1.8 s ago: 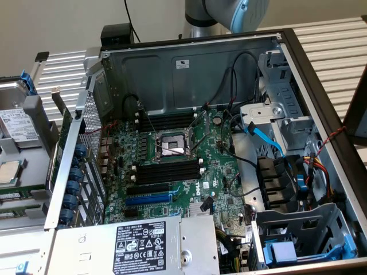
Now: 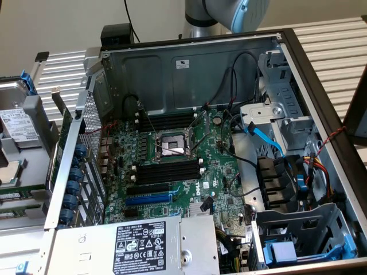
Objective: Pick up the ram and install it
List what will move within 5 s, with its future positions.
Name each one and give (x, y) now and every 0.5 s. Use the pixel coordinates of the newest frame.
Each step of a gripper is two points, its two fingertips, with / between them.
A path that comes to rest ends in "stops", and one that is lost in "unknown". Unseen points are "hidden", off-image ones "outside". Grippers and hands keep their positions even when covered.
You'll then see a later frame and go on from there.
black robot gripper: (5, 166)/(0, 192) (6, 171)/(0, 196) (8, 175)/(0, 200) (9, 180)/(0, 204) (11, 184)/(3, 206) (13, 187)/(6, 209) (15, 191)/(10, 212) (17, 194)/(13, 215) (18, 198)/(15, 217) (19, 200)/(17, 219) (19, 201)/(18, 219)

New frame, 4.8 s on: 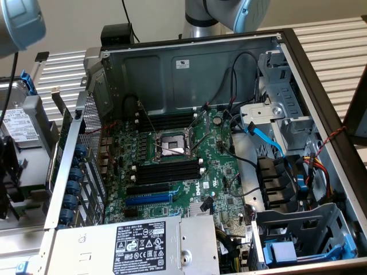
green RAM stick: (10, 213) (10, 213) (10, 213) (10, 213) (10, 213) (10, 213) (10, 213) (8, 209) (5, 205) (4, 198) (2, 192)
black robot gripper: (19, 201)/(18, 219) (19, 202)/(18, 219) (19, 203)/(18, 218) (19, 204)/(18, 218) (18, 206)/(18, 216) (18, 209)/(18, 213) (18, 209)/(18, 213) (16, 206)/(16, 210) (14, 202)/(14, 206) (10, 195)/(10, 199) (7, 187)/(6, 191)

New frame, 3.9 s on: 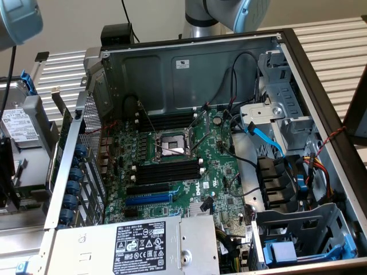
green RAM stick: (6, 206) (4, 200) (3, 193) (1, 187) (0, 180) (0, 174) (0, 168) (0, 162) (0, 157) (0, 152) (0, 147)
black robot gripper: (15, 203)/(15, 207) (11, 196)/(11, 200) (7, 189)/(7, 193) (4, 182)/(3, 186) (1, 176)/(0, 180) outside outside outside outside outside outside

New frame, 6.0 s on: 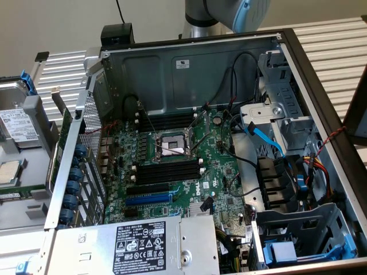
green RAM stick: (0, 139) (0, 132) (0, 124) (0, 114) (0, 103) (0, 93) (0, 87) (1, 83) (10, 81) (21, 80) (36, 78)
black robot gripper: outside outside outside outside outside outside outside (8, 81)/(5, 85) (18, 79)/(16, 83) (31, 78)/(29, 82) (47, 75)/(45, 79)

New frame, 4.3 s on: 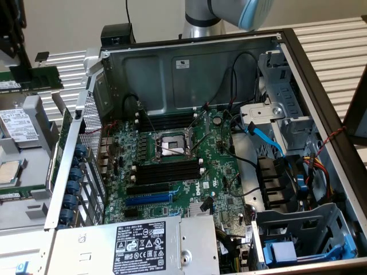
green RAM stick: (15, 80) (30, 79) (45, 77) (61, 76) (77, 75) (93, 73) (110, 73) (125, 75) (140, 76) (155, 77) (164, 76)
black robot gripper: (25, 78)/(22, 82) (41, 76)/(39, 80) (57, 74)/(55, 78) (73, 73)/(71, 77) (89, 72)/(87, 76) (105, 70)/(104, 74) (121, 70)/(120, 74) (137, 71)/(137, 75) (153, 72)/(152, 76) (167, 73)/(167, 77) (176, 73)/(177, 77)

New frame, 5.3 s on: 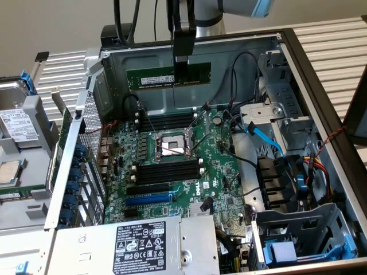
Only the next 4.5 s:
green RAM stick: (169, 76) (169, 76) (169, 77) (169, 78) (169, 80) (169, 82) (169, 83) (169, 85) (169, 87) (169, 89)
black robot gripper: (181, 73)/(181, 77) (181, 73)/(181, 77) (181, 73)/(181, 77) (181, 75)/(181, 79) (181, 77)/(182, 81) (181, 78)/(182, 82) (181, 80)/(182, 84) (181, 82)/(181, 86) (181, 84)/(181, 88) (180, 86)/(180, 90)

